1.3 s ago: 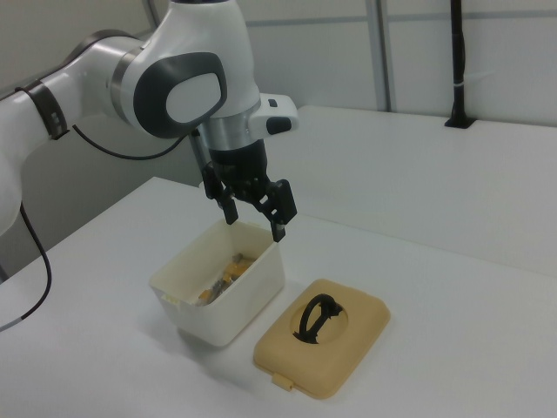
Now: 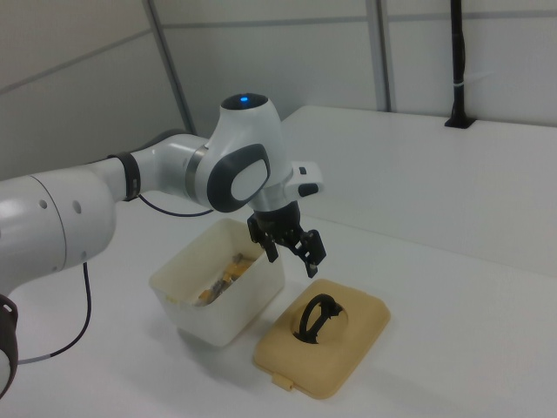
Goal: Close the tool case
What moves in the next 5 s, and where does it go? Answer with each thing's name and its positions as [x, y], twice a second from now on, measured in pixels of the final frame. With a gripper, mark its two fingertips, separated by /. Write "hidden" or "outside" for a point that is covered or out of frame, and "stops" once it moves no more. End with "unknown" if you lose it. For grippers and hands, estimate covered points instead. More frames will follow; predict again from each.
tan lid with black handle: [322, 337] [322, 337] [321, 337] [328, 337] [327, 325] [301, 293] [275, 264] [253, 255] [235, 256] [218, 257] [212, 259]
gripper: [313, 274]/[277, 261] [321, 297]/[285, 283] [325, 313]/[298, 303] [324, 312]/[318, 310] [330, 300]/[326, 298] [313, 266]/[309, 264] [272, 237]/[268, 235] [246, 226]/[242, 225] [216, 221]/[213, 220] [211, 230]/[207, 229] [208, 238]/[205, 238]

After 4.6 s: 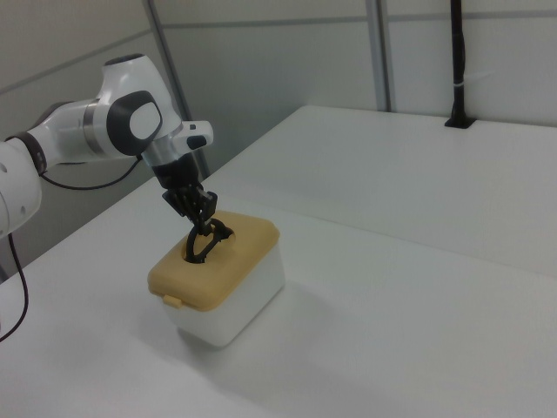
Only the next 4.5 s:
gripper: [209, 233]/[205, 233] [207, 238]/[204, 237] [212, 242]/[199, 238] [212, 229]/[184, 223] [251, 225]/[221, 215] [280, 229]/[248, 216] [292, 232]/[259, 217] [296, 229]/[264, 214] [295, 226]/[262, 210] [293, 226]/[260, 210]

